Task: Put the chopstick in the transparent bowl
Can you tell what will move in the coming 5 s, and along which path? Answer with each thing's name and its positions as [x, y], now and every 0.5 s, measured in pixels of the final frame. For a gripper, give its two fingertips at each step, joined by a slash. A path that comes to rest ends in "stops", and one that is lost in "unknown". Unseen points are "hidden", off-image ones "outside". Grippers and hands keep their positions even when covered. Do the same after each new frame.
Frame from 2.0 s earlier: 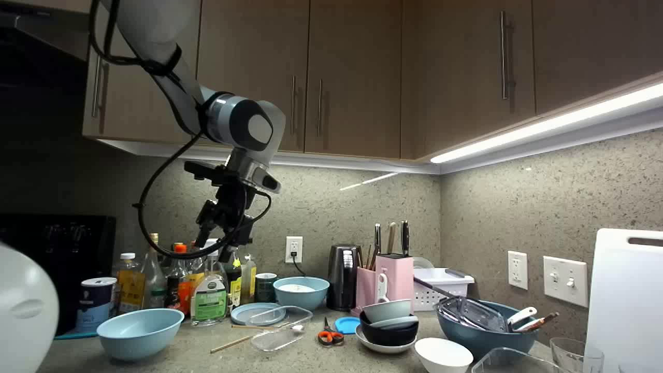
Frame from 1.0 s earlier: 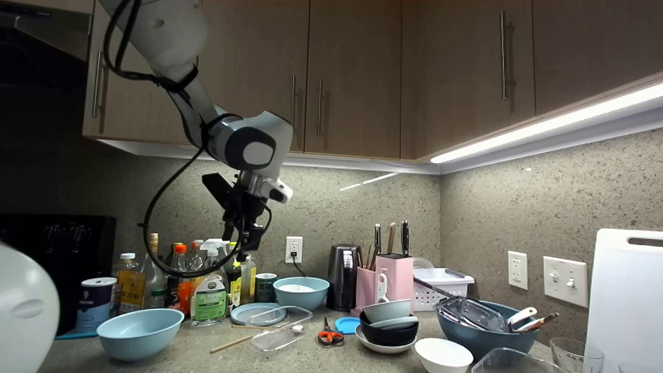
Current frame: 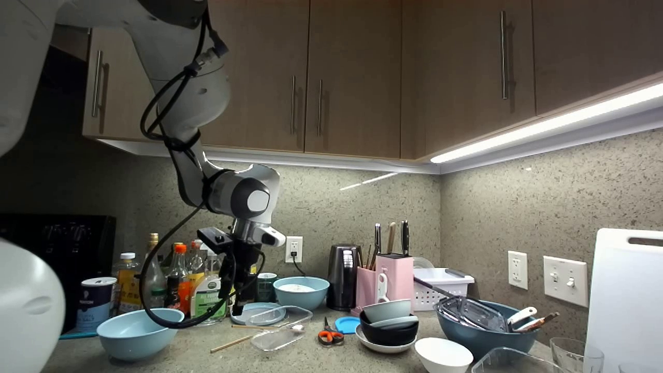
gripper: [236, 316]/[223, 300] [200, 336]/[194, 317] [202, 347]/[198, 325] [203, 348]/[199, 328] [218, 346]/[207, 332] [203, 340]/[201, 320] [217, 344]/[216, 322] [219, 348]/[219, 328] [215, 359]/[215, 344] [218, 356]/[218, 341] [220, 363]/[220, 348]

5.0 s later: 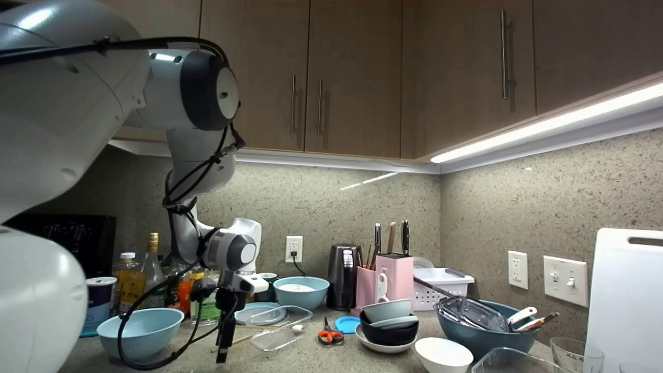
wooden chopstick: [251, 337] [253, 337] [255, 336] [256, 338] [257, 341] [247, 327] [236, 312] [226, 296] [228, 294] [233, 293] [237, 292]
transparent bowl: [280, 327] [280, 327] [281, 327] [287, 330] [293, 333] stops
gripper: [220, 363]/[220, 348] [221, 362]/[220, 348] [220, 358]/[219, 350] [218, 356]/[218, 354] [217, 356]/[217, 354] [197, 347]/[197, 346] [177, 324]/[176, 323] [174, 316]/[174, 315] [171, 314]/[171, 313] [196, 301]/[196, 300] [197, 298]/[197, 298]

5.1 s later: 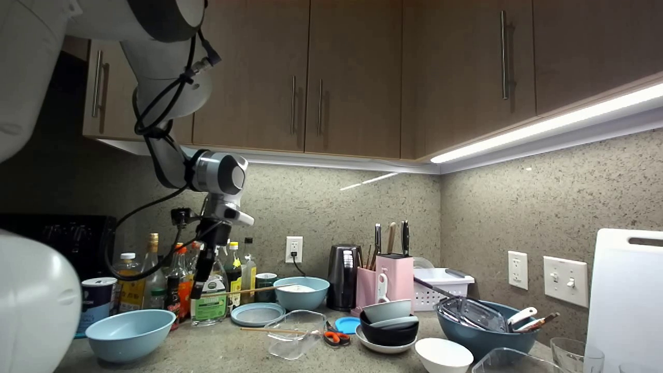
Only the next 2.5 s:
wooden chopstick: [238, 292] [250, 302] [262, 309] [274, 317] [278, 327] [280, 333]
gripper: [195, 299]/[195, 299] [211, 299]/[209, 299] [210, 303]/[208, 303] [237, 311]/[235, 311] [253, 313]/[245, 313] [253, 303]/[241, 302]

